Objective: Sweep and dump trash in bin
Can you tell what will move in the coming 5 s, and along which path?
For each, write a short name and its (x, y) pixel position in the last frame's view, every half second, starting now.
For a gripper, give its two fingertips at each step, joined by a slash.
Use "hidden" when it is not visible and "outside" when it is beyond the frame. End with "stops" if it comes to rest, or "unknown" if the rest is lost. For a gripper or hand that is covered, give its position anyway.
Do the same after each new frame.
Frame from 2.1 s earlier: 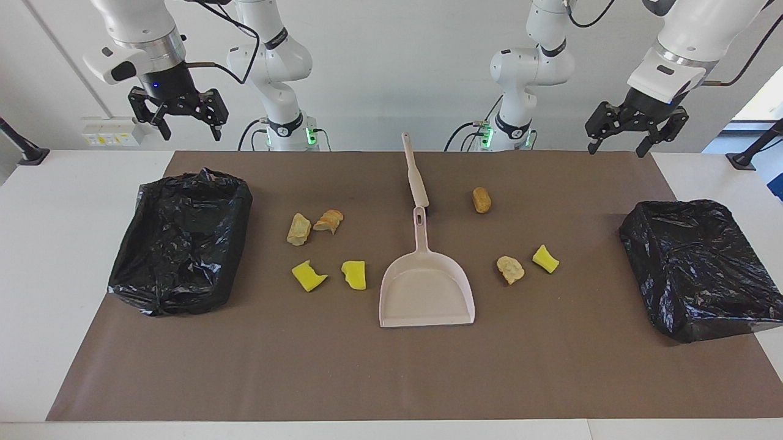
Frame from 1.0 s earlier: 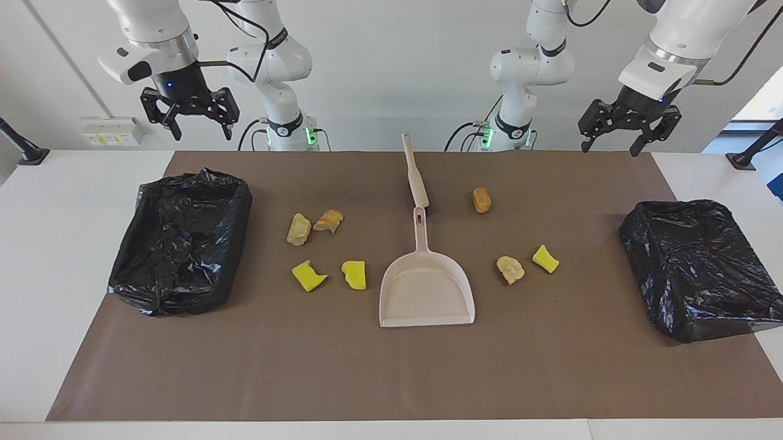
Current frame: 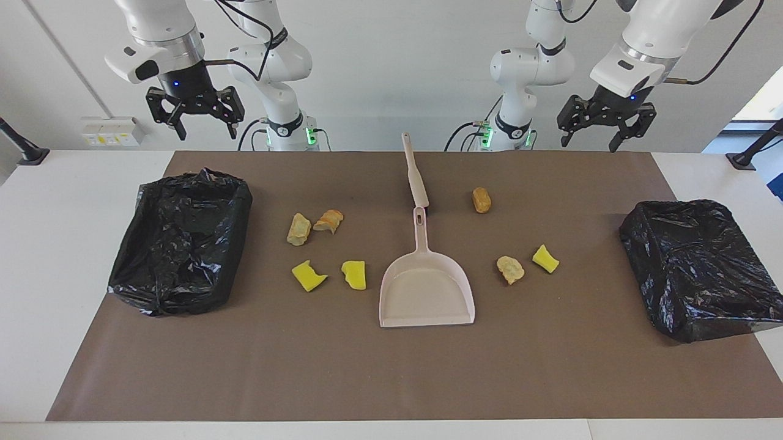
robot's left gripper: (537, 136)/(580, 139) (448, 123)/(485, 124) (413, 130)/(445, 130) (402, 138)/(431, 138) (399, 142)/(428, 142) (400, 143)/(429, 143) (392, 149)/(420, 149) (393, 151)/(419, 151) (393, 150)/(415, 150) (402, 151)/(410, 151) (409, 147)/(417, 146)
robot's right gripper: (197, 140)/(243, 137) (261, 162)/(306, 158) (334, 198)/(374, 196) (367, 216)/(404, 215) (390, 220)/(426, 219) (393, 220)/(429, 220) (404, 226)/(437, 225) (407, 226)/(439, 225) (407, 226)/(433, 225) (413, 227)/(424, 226) (413, 227)/(424, 226)

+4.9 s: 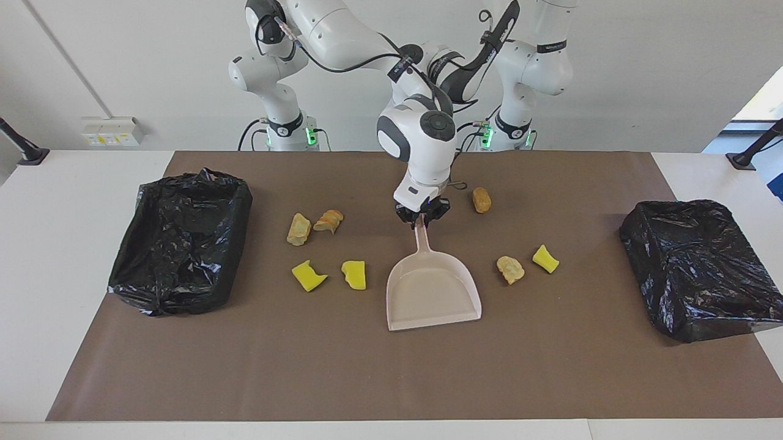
pink dustpan: (432, 285) (433, 285) (446, 280) (451, 270) (446, 261) (441, 253) (437, 252) (433, 252) (432, 252) (431, 248) (428, 235)
beige hand brush: hidden hidden (460, 183) (480, 188) (517, 200) (554, 212) (539, 227) (514, 242) (453, 230) (460, 200) (480, 183)
yellow sponge piece: (546, 259) (546, 259) (546, 259) (546, 259) (546, 259) (546, 259) (523, 259) (496, 258) (432, 242) (427, 237) (425, 225)
pale bread piece: (510, 269) (510, 269) (510, 269) (510, 269) (510, 269) (510, 269) (501, 271) (490, 275) (431, 259) (433, 258) (431, 246)
robot's left gripper: (407, 147)/(416, 147) (416, 146)/(424, 146) (438, 147)/(447, 147) (467, 145)/(476, 145) (511, 161)/(520, 161) (545, 181)/(552, 180) (549, 207)/(556, 206) (514, 211)/(522, 210) (451, 193)/(460, 194) (448, 160)/(456, 160) (457, 149)/(465, 146)
robot's right gripper: (413, 227)/(424, 226) (409, 229)/(419, 225) (398, 237)/(406, 231) (393, 238)/(399, 230) (389, 239)/(393, 230) (382, 242)/(384, 232) (376, 244)/(376, 234) (375, 244)/(376, 234) (375, 244)/(376, 234) (374, 243)/(375, 233) (374, 235)/(373, 225)

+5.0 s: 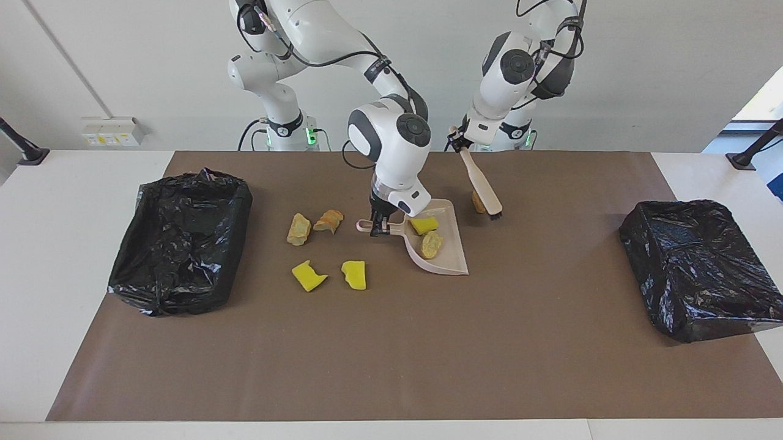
pink dustpan: (428, 235) (427, 230) (425, 226) (425, 224) (425, 224) (430, 232) (427, 244) (415, 249) (388, 242) (347, 236) (224, 207)
beige hand brush: (481, 182) (487, 179) (493, 175) (478, 195) (460, 216) (449, 214) (450, 196) (443, 178) (423, 162) (412, 161) (399, 166)
yellow sponge piece: (425, 225) (422, 221) (420, 216) (421, 214) (421, 214) (427, 218) (426, 224) (413, 227) (387, 220) (347, 213) (226, 185)
pale bread piece: (431, 246) (430, 241) (427, 235) (427, 232) (427, 232) (421, 241) (416, 250) (401, 255) (373, 250) (333, 245) (206, 219)
small brown bread roll: (481, 199) (481, 199) (481, 199) (472, 210) (452, 231) (437, 240) (433, 251) (420, 256) (393, 250) (354, 243) (230, 215)
robot's left gripper: (458, 149)/(465, 145) (465, 147)/(471, 142) (461, 158)/(467, 153) (440, 181)/(446, 176) (432, 186)/(439, 184) (432, 178)/(441, 177) (439, 149)/(448, 148) (420, 127)/(429, 127) (402, 125)/(410, 125) (392, 126)/(399, 127) (390, 134)/(398, 134)
robot's right gripper: (374, 235)/(373, 225) (372, 230)/(371, 220) (371, 229)/(370, 219) (373, 227)/(371, 218) (374, 226)/(373, 216) (377, 227)/(377, 218) (366, 235)/(368, 225) (332, 233)/(335, 223) (284, 229)/(287, 218) (211, 218)/(215, 206) (137, 203)/(142, 191)

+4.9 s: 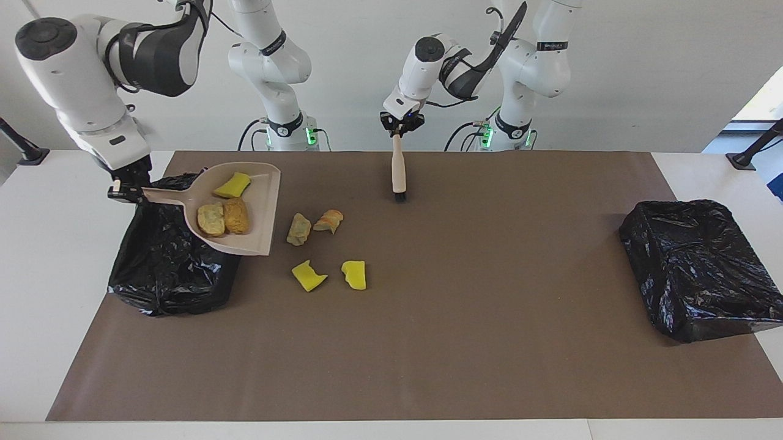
pink dustpan: (229, 208) (185, 200) (166, 203) (143, 205) (125, 208) (123, 211) (129, 212) (128, 213) (122, 211) (121, 210) (111, 199)
yellow sponge piece: (231, 186) (191, 180) (174, 182) (152, 186) (137, 190) (145, 197) (154, 202) (154, 205) (150, 204) (150, 204) (169, 228)
pale bread piece: (212, 220) (165, 210) (148, 212) (127, 213) (121, 215) (148, 225) (181, 235) (197, 236) stops
small brown bread roll: (235, 216) (191, 208) (172, 210) (151, 213) (145, 216) (176, 225) (196, 223) stops
robot's left gripper: (390, 134)/(398, 134) (390, 136)/(397, 136) (393, 140)/(400, 141) (392, 148)/(415, 149) (394, 149)/(422, 151) (407, 145)/(437, 148) (425, 147)/(458, 152) (475, 144)/(513, 152) (529, 140)/(573, 149) (546, 143)/(592, 153) (548, 141)/(594, 151)
robot's right gripper: (145, 204)/(149, 193) (100, 193)/(106, 182) (80, 191)/(87, 181) (59, 192)/(65, 182) (35, 196)/(40, 186) (32, 193)/(36, 182) (47, 195)/(50, 184) (40, 190)/(43, 179) (38, 188)/(40, 176) (34, 177)/(37, 166) (27, 162)/(31, 150)

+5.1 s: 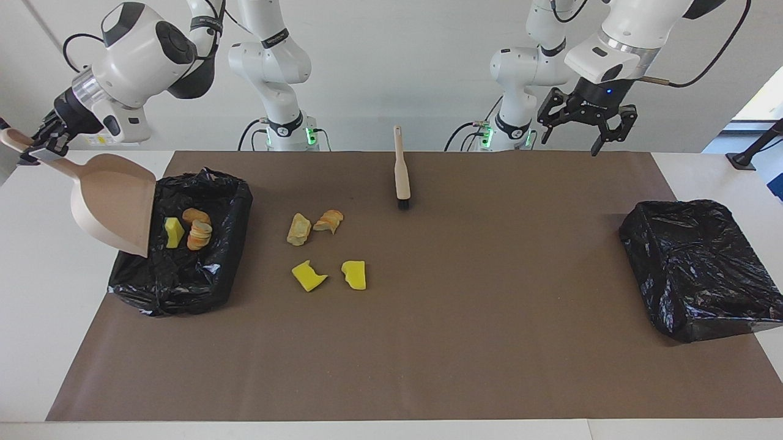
pink dustpan: (109, 197) (114, 197) (120, 199) (245, 210) (317, 239) (341, 271) (386, 294) (419, 300) stops
robot's right gripper: (27, 160)/(31, 148) (34, 158)/(37, 147) (91, 168)/(94, 157) (181, 171)/(189, 162) (276, 179)/(288, 175) (335, 207)/(348, 207) (386, 228)/(398, 229) (414, 240)/(426, 240) (419, 240)/(430, 240) (412, 240)/(427, 240) (401, 233)/(435, 234)

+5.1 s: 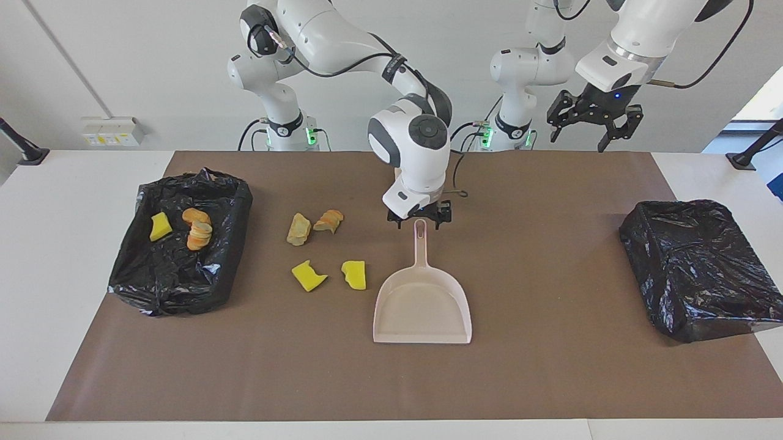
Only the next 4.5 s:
robot's left gripper: (557, 139)/(601, 148) (531, 150)/(575, 161) (484, 183)/(525, 191) (453, 205)/(492, 210) (422, 221)/(459, 224) (415, 230)/(449, 233) (407, 233)/(440, 236) (406, 235)/(430, 237) stops
robot's right gripper: (401, 229)/(435, 230) (392, 188)/(427, 190) (404, 161)/(436, 162) (397, 141)/(427, 143) (392, 139)/(421, 141) (391, 145)/(418, 147) (388, 144)/(415, 147) stops

